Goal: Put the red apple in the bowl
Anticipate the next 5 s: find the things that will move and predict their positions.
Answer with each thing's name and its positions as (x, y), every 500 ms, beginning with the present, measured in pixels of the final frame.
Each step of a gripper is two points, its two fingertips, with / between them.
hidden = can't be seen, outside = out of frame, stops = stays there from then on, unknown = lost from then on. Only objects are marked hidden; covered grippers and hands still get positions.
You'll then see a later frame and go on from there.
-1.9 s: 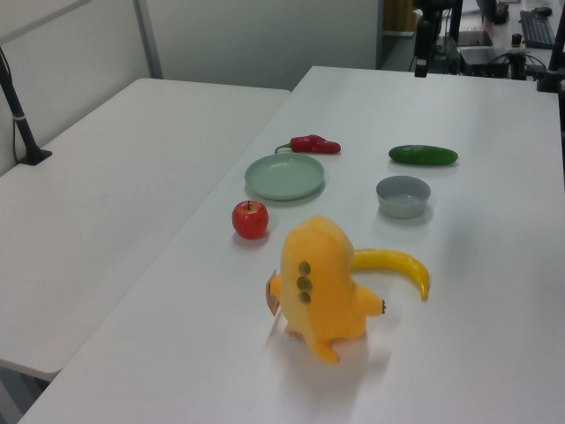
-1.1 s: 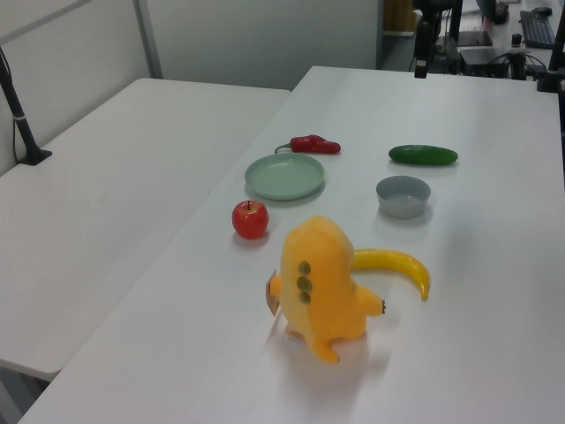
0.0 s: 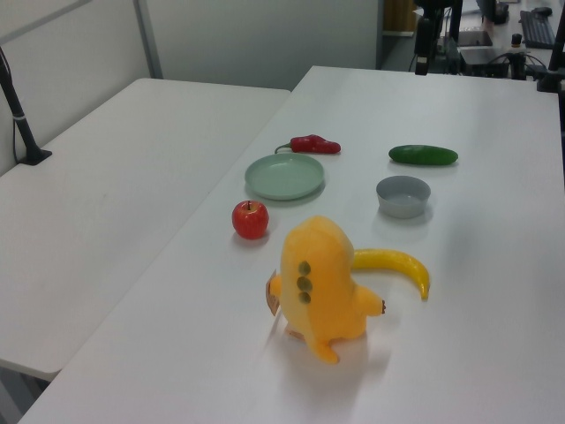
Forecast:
red apple: (250, 220) (250, 220) (250, 220) (250, 220) (250, 220) (250, 220) (250, 220) (250, 220) (247, 219) (236, 215) (232, 215)
gripper: (429, 59)/(420, 74) (430, 60)/(420, 75) (414, 71)/(404, 86) (355, 78)/(338, 91) (307, 108)/(288, 120) (275, 151)/(257, 166) (260, 182)/(246, 202) (261, 195)/(247, 216) (265, 200)/(249, 224) (257, 209)/(251, 220) (255, 212)/(252, 217)

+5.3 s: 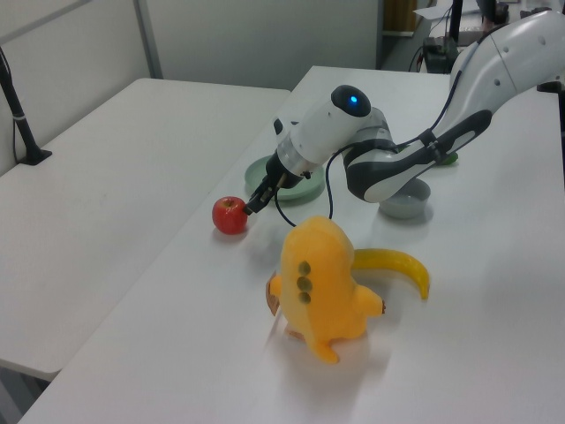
red apple: (230, 216) (230, 216) (230, 216) (230, 216) (229, 216) (227, 198) (248, 160) (316, 130) (388, 129) (410, 152) (403, 170)
gripper: (255, 198)/(247, 210) (256, 184)/(239, 207) (246, 195)/(229, 218) (241, 204)/(225, 226) (237, 204)/(224, 225) (234, 198)/(222, 219) (251, 146)/(235, 166) (321, 114)/(301, 131) (398, 117)/(389, 135) (416, 142)/(413, 160) (405, 161)/(401, 179)

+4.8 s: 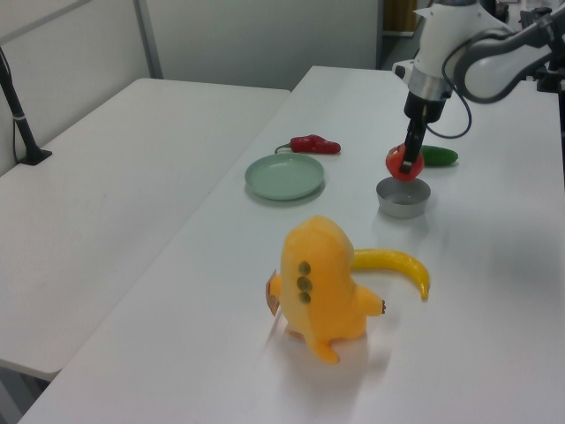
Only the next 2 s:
red apple: (405, 163) (402, 177) (403, 186) (408, 191) (407, 191)
gripper: (408, 154)/(404, 171) (403, 168)/(399, 186) (403, 167)/(396, 187) (405, 148)/(397, 167) (427, 74)/(419, 89)

